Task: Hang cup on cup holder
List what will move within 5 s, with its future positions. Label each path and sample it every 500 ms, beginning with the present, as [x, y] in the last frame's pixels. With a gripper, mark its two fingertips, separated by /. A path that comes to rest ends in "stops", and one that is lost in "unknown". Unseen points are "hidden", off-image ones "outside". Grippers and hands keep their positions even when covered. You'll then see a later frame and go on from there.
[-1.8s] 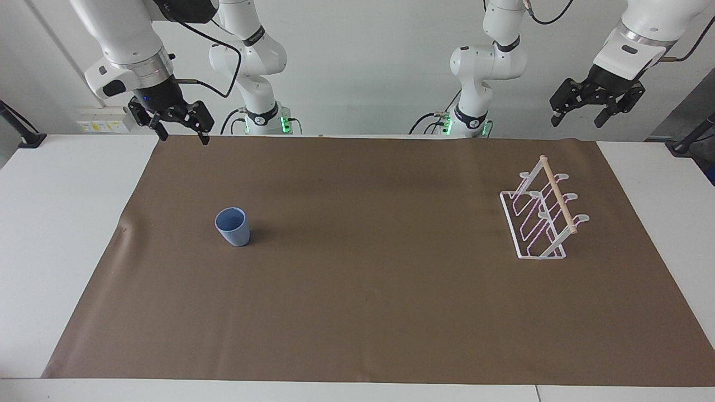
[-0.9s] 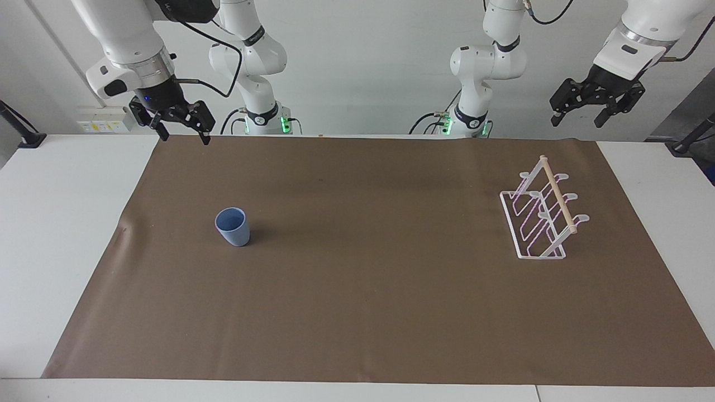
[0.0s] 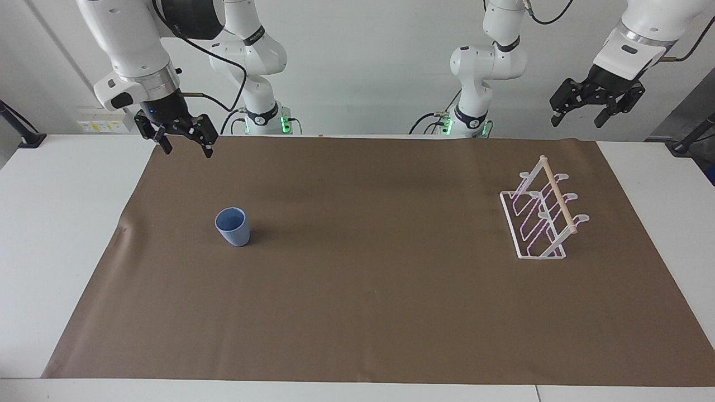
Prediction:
blue cup: [232, 227] [232, 227] [232, 227] [232, 227] [232, 227] [232, 228] [248, 216] [289, 193] [338, 151] [381, 135] [406, 126]
robot's left gripper: [557, 122]/[597, 123] [557, 122]/[597, 123] [557, 122]/[597, 123] [557, 122]/[597, 123] [557, 122]/[597, 123] [558, 122]/[598, 123] [559, 120]/[600, 120] [566, 119]/[606, 119] [555, 123]/[596, 126] [533, 113]/[572, 131] [500, 105]/[534, 130]
robot's right gripper: [168, 149]/[206, 152] [182, 183]/[218, 185] [183, 213]/[216, 214] [187, 220]/[221, 218] [202, 226]/[229, 224] [216, 227]/[217, 227] [221, 218]/[223, 218] [259, 200]/[261, 199] [312, 163]/[313, 162] [364, 139]/[364, 138] [386, 135]/[386, 134]

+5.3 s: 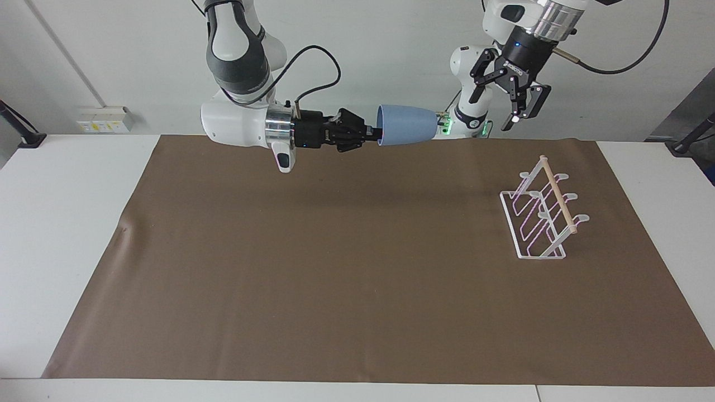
blue cup: [407, 125] [407, 125] [404, 126] [404, 126] [403, 127] [400, 125] [393, 124] [385, 123] [384, 124] [385, 125] [403, 131]
robot's left gripper: [475, 103]/[506, 128] [439, 97]/[464, 123] [412, 107]/[436, 133] [403, 112]/[426, 138] [397, 114]/[421, 140] [390, 112]/[416, 138] [389, 113]/[413, 136] [380, 112]/[399, 133] [380, 112]/[400, 134] [386, 119]/[407, 140] [438, 142]/[463, 160]
robot's right gripper: [385, 135]/[385, 134] [384, 135]/[385, 134] [383, 137]/[383, 136] [382, 137]/[383, 136] [381, 138]/[382, 137] [380, 135]/[380, 134] [377, 136]/[377, 135] [377, 139]/[379, 131] [375, 141]/[377, 127] [331, 168]/[343, 147] [263, 194]/[289, 180]

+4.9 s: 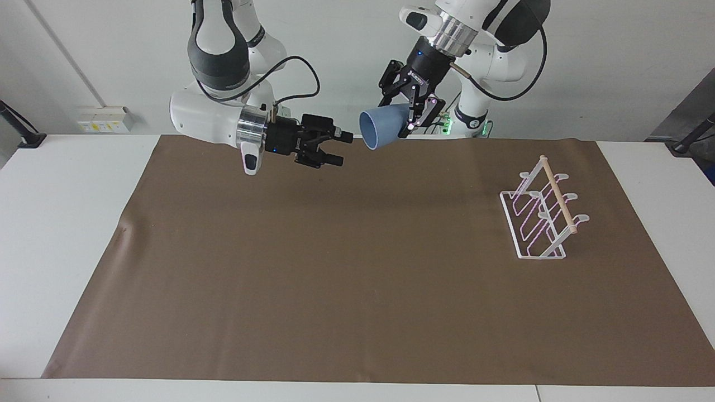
blue cup: [385, 125] [495, 163] [521, 171] [548, 186] [555, 198] [552, 205] [552, 209] [554, 212] [536, 227] stops
robot's left gripper: [428, 139]/[453, 158] [489, 153]/[517, 169] [522, 165]/[543, 182] [548, 171]/[561, 191] [556, 186]/[566, 208] [552, 194]/[560, 215] [556, 196]/[563, 217] [554, 198]/[560, 219] [561, 199]/[567, 224] [561, 193]/[572, 218] [546, 178]/[573, 200]
robot's right gripper: [274, 191]/[298, 176] [215, 197]/[250, 192] [196, 166]/[234, 166] [167, 136]/[206, 139] stops

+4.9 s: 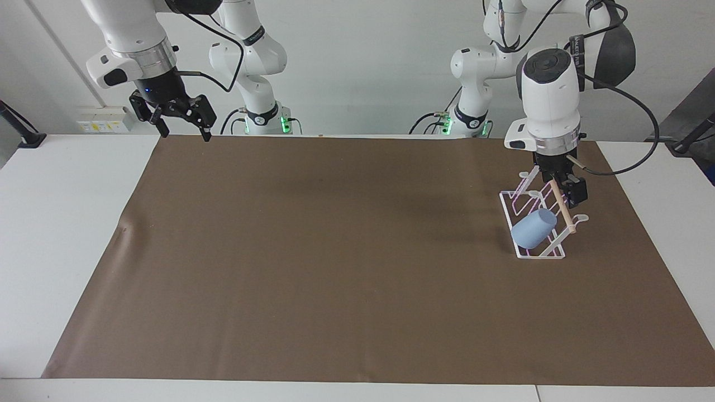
robot's left gripper: [550, 181]/[573, 204] [519, 165]/[557, 178] [500, 162]/[540, 168] [501, 162]/[541, 168] [511, 162]/[552, 166] [531, 159]/[571, 161] [529, 149]/[571, 151] [529, 148]/[571, 150] [536, 148]/[577, 149] [549, 147]/[590, 146] [555, 147]/[595, 146]

